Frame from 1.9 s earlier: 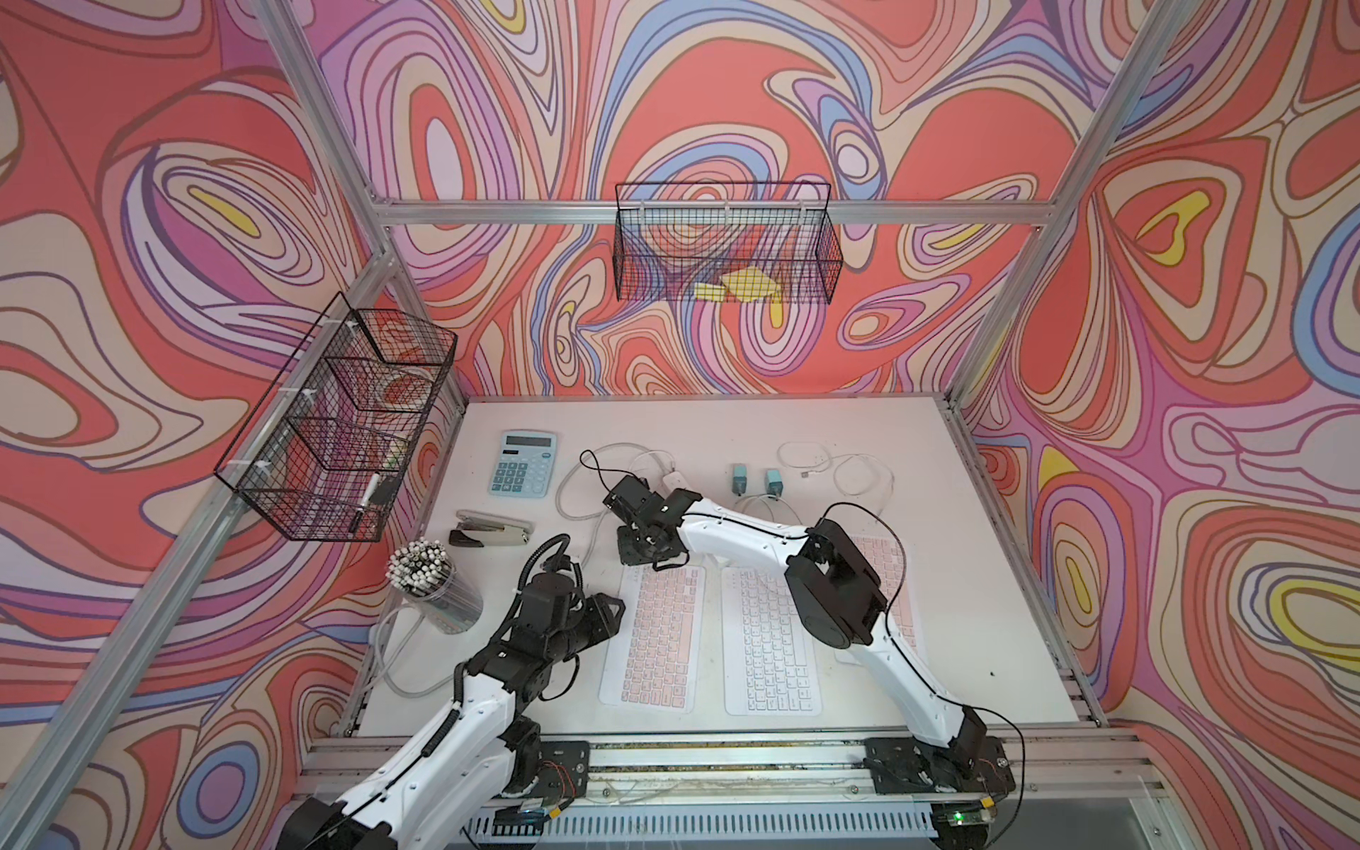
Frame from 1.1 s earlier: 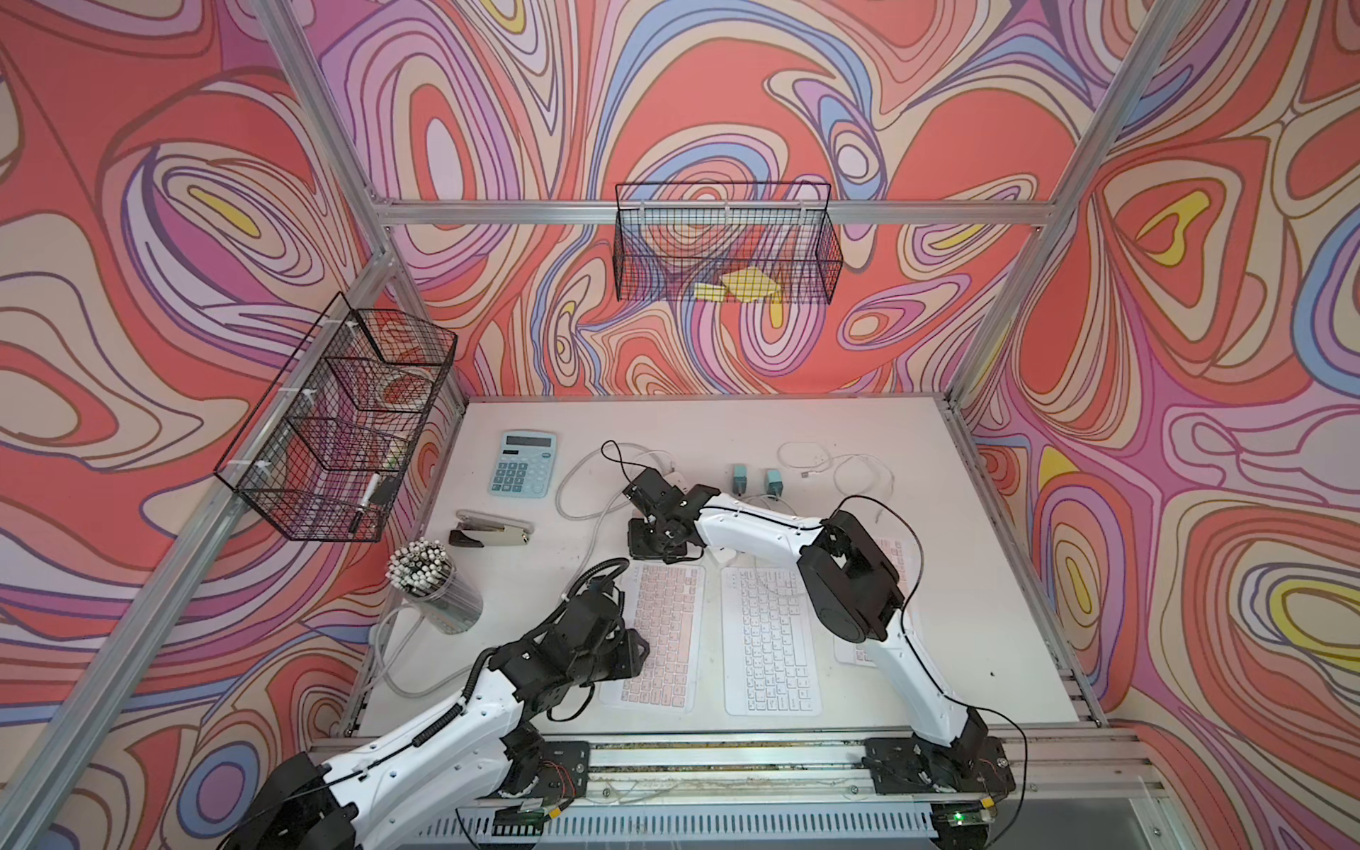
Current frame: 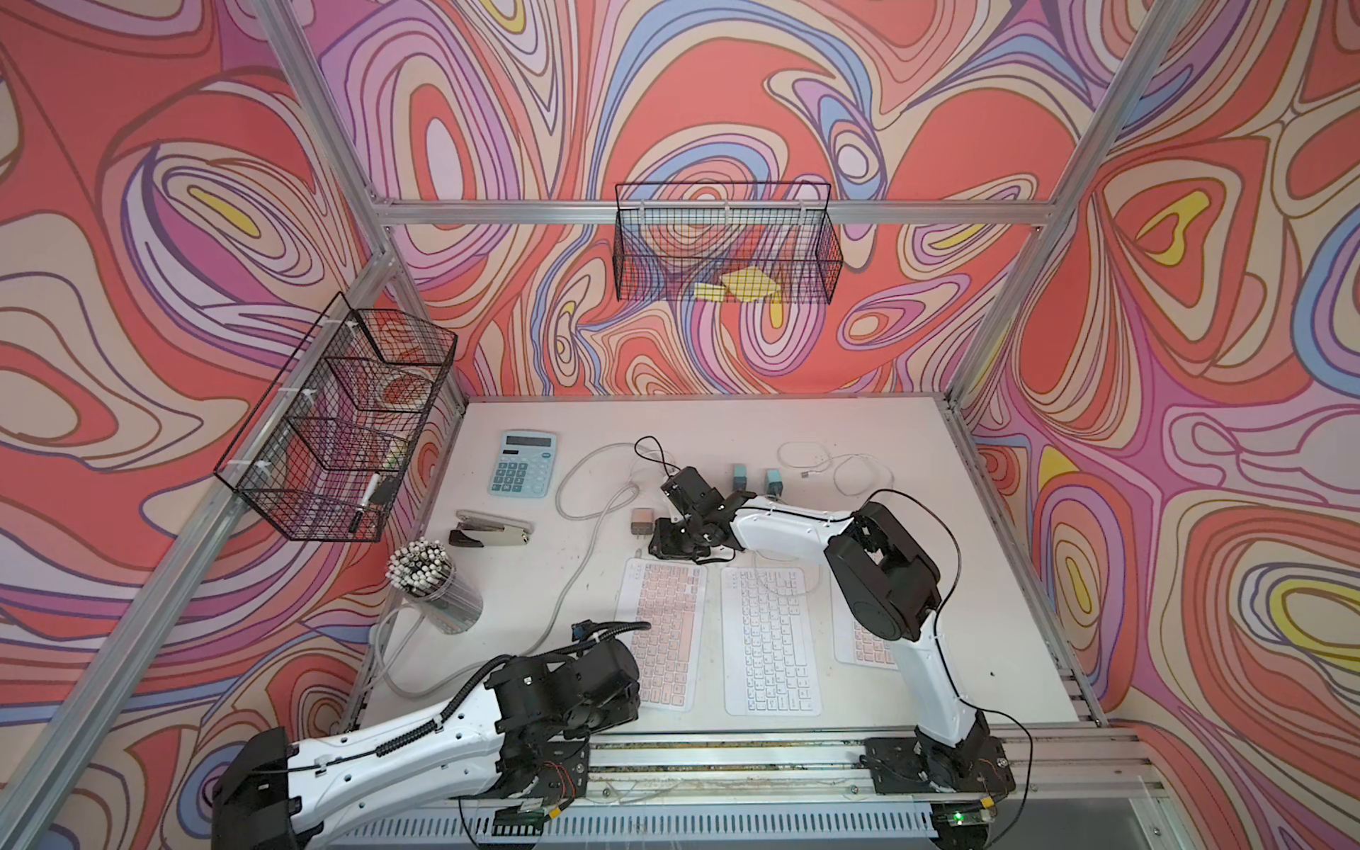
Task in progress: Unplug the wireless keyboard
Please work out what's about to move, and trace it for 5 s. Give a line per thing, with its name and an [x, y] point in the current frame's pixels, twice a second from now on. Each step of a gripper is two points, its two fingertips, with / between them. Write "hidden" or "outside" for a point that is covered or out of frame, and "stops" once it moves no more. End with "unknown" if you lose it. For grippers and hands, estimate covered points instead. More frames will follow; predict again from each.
pink wireless keyboard: [655, 635] [655, 635] [655, 635] [655, 635] [655, 635] [655, 635] [653, 635] [648, 635] [648, 635] [645, 632] [631, 618]
robot's left gripper: [608, 709]/[637, 698] [599, 693]/[627, 680] [585, 668]/[611, 651] [593, 653]/[620, 640] [589, 642]/[616, 628] [586, 641]/[614, 628] [576, 634]/[604, 621] [571, 632]/[600, 619] [574, 633]/[602, 620] [575, 627]/[602, 614] [573, 621]/[600, 608]
robot's right gripper: [651, 550]/[665, 550] [649, 553]/[662, 554] [646, 556]/[659, 557] [665, 557]/[679, 558] [696, 587]/[706, 585] [691, 647]/[701, 640] [666, 667]/[675, 660] [646, 652]/[655, 645] [685, 661]/[694, 652] [682, 675]/[692, 667] [637, 668]/[646, 661]

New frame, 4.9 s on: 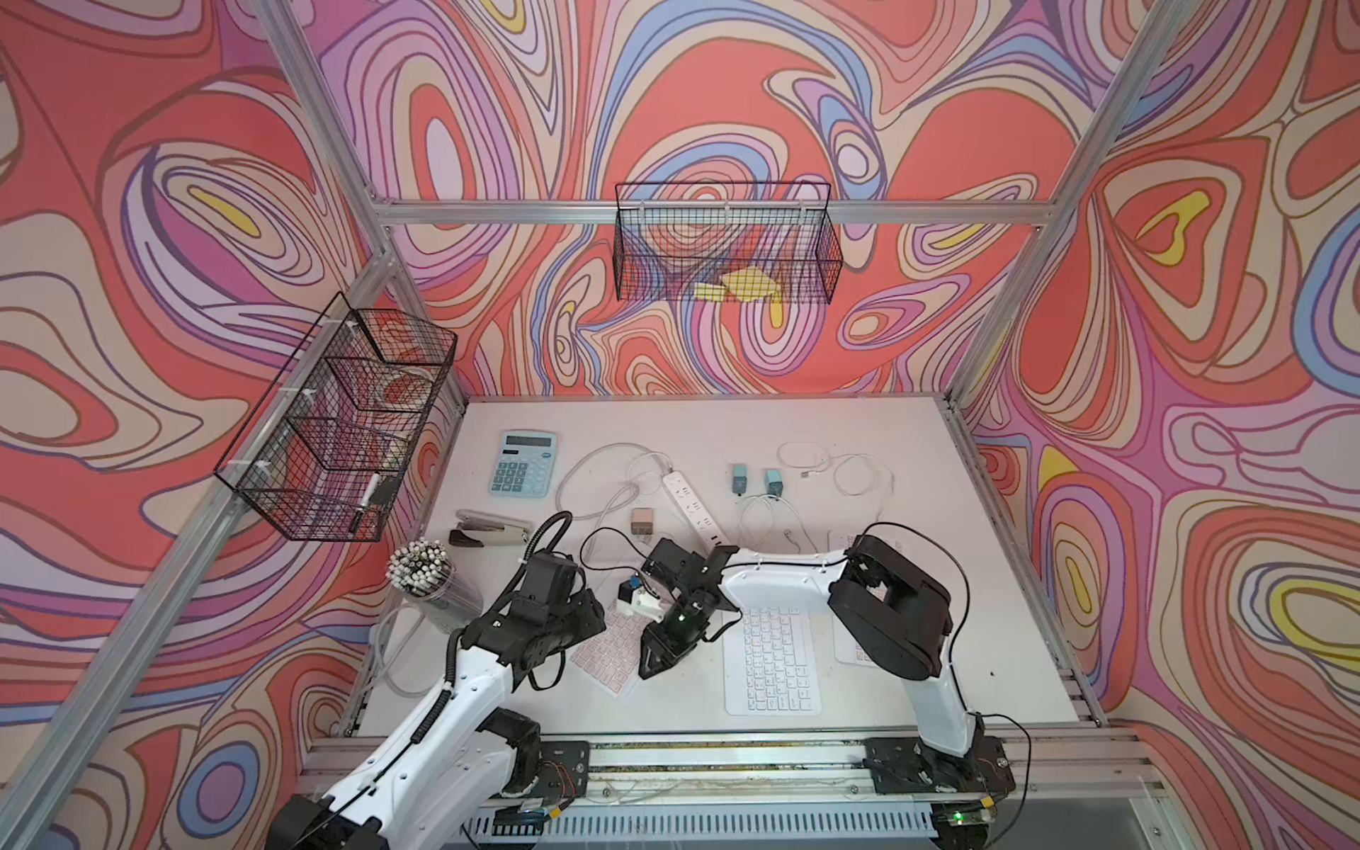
pink wireless keyboard: [631, 618] [629, 614] [629, 614] [616, 629] [589, 655] [590, 656] [591, 657] [591, 656] [593, 651] [596, 645] [599, 630]
thin white charging cable: [703, 557] [699, 559] [699, 559] [694, 564] [684, 579] stops
robot's left gripper: [573, 623]/[601, 609] [573, 622]/[600, 609] [574, 617]/[602, 603] [576, 614]/[603, 600] [577, 612]/[604, 599] [568, 621]/[594, 604] [530, 663]/[565, 634] [510, 700]/[553, 652] [524, 697]/[561, 654] [524, 688]/[561, 644] [525, 656]/[561, 617]
robot's right gripper: [643, 675]/[652, 668] [662, 582]/[674, 576] [676, 562]/[689, 556] [666, 596]/[679, 589] [657, 626]/[669, 618] [642, 563]/[651, 554] [642, 573]/[650, 561] [636, 573]/[644, 562] [638, 572]/[646, 562] [638, 576]/[646, 568] [643, 582]/[650, 575]

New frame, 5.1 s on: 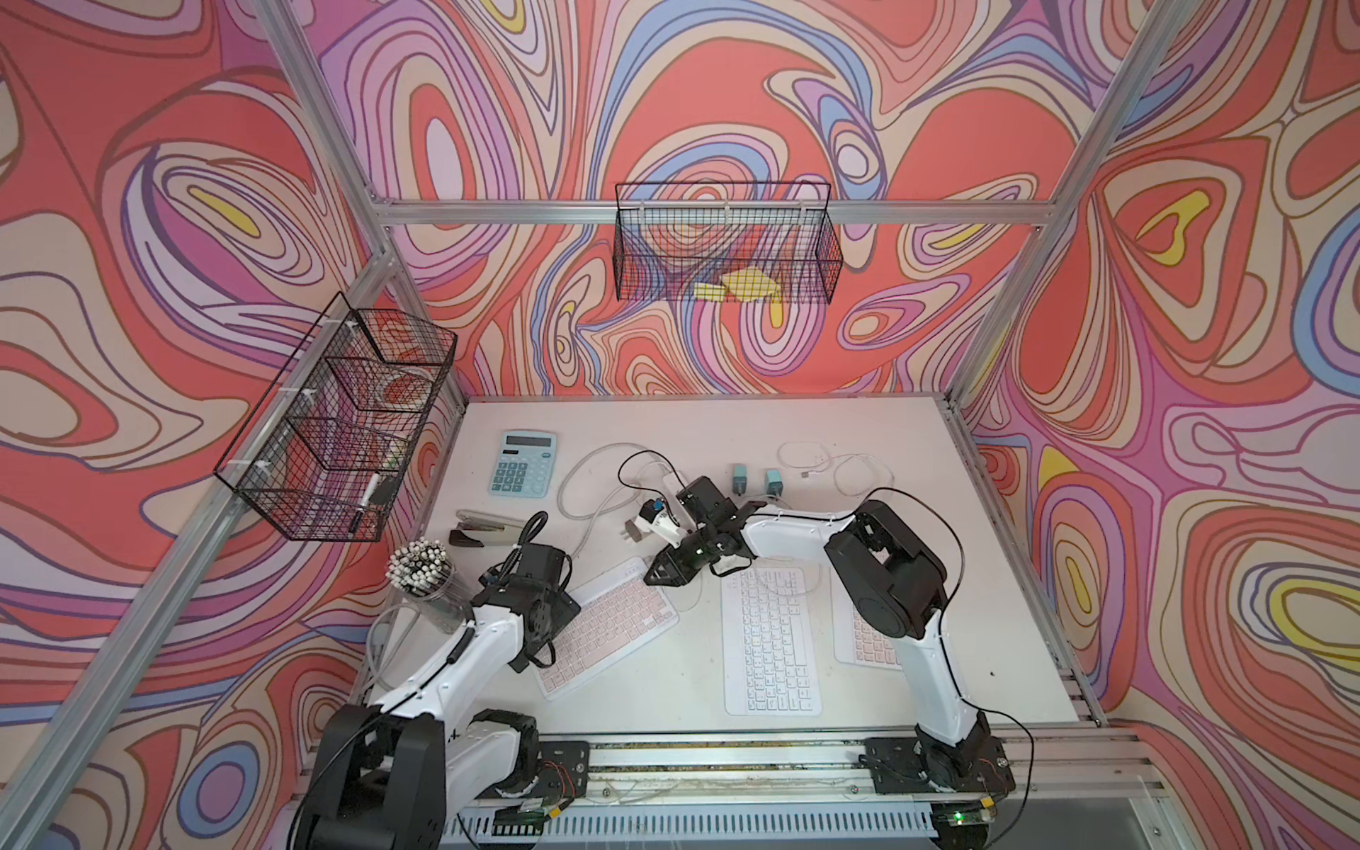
robot's left gripper: [525, 650]/[562, 612] [528, 599]/[569, 570] [536, 583]/[575, 557] [555, 627]/[589, 605] [558, 642]/[591, 621] [556, 654]/[590, 634] stops
robot's right gripper: [646, 583]/[653, 577] [651, 618]/[657, 612] [674, 623]/[681, 616] [666, 573]/[671, 562] [651, 588]/[653, 577] [650, 597]/[651, 586] [650, 591]/[650, 586] [653, 591]/[653, 587] [657, 594]/[658, 590] [662, 595]/[662, 589] [668, 596]/[669, 591]

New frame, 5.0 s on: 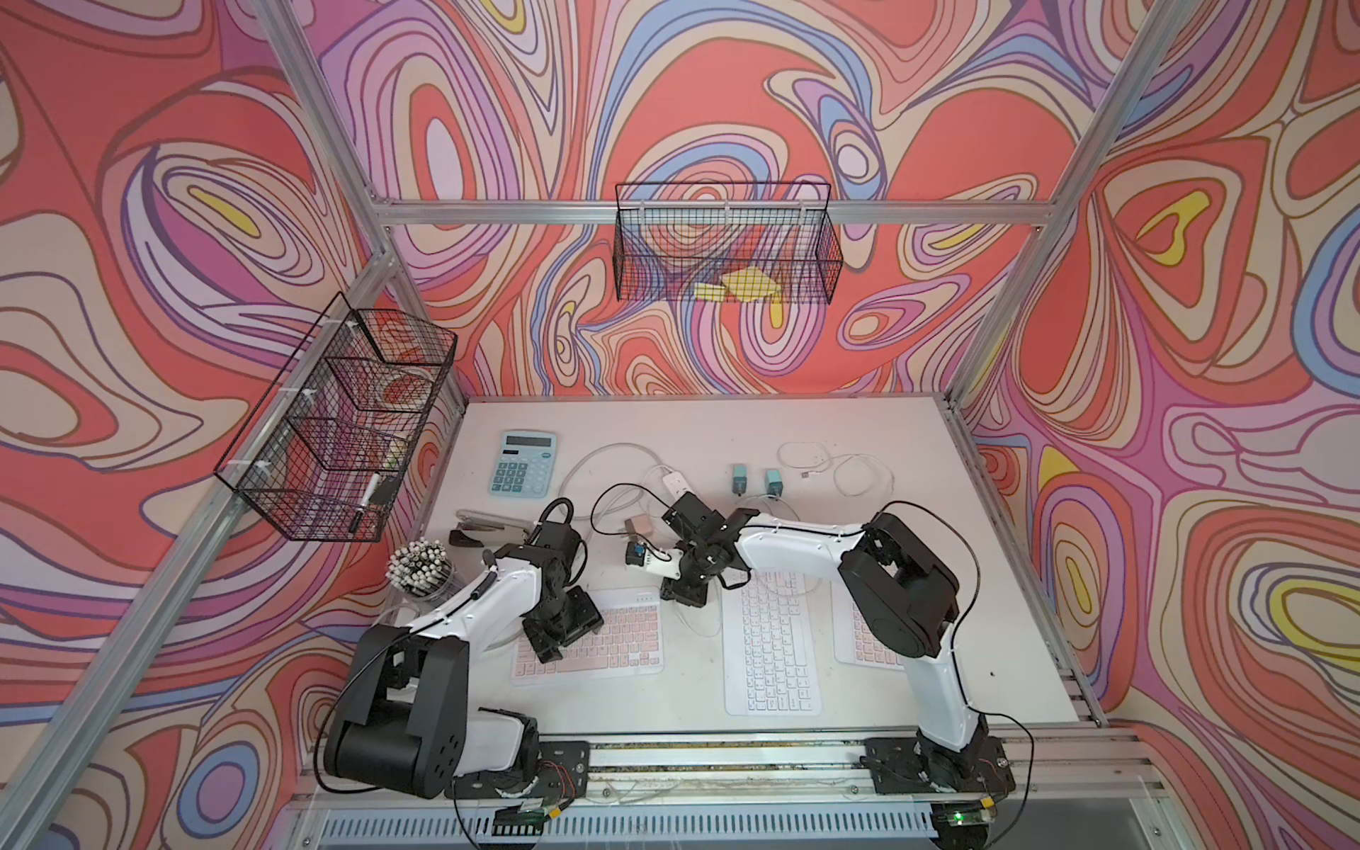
robot's left gripper: [561, 657]/[594, 634] [562, 656]/[594, 633] [564, 639]/[597, 618] [560, 560]/[606, 540] [536, 499]/[589, 493] [498, 524]/[547, 513] [518, 521]/[568, 516] [516, 520]/[567, 514] [518, 519]/[569, 515] [528, 527]/[579, 525] [518, 515]/[570, 511]
robot's right gripper: [668, 596]/[669, 591] [696, 580]/[698, 574] [672, 565]/[676, 556] [692, 494]/[713, 477] [823, 459]/[871, 460] [864, 471]/[916, 480] [863, 481]/[915, 486] [868, 495]/[918, 503] [868, 493]/[918, 501] [864, 492]/[912, 496] [865, 485]/[913, 491]

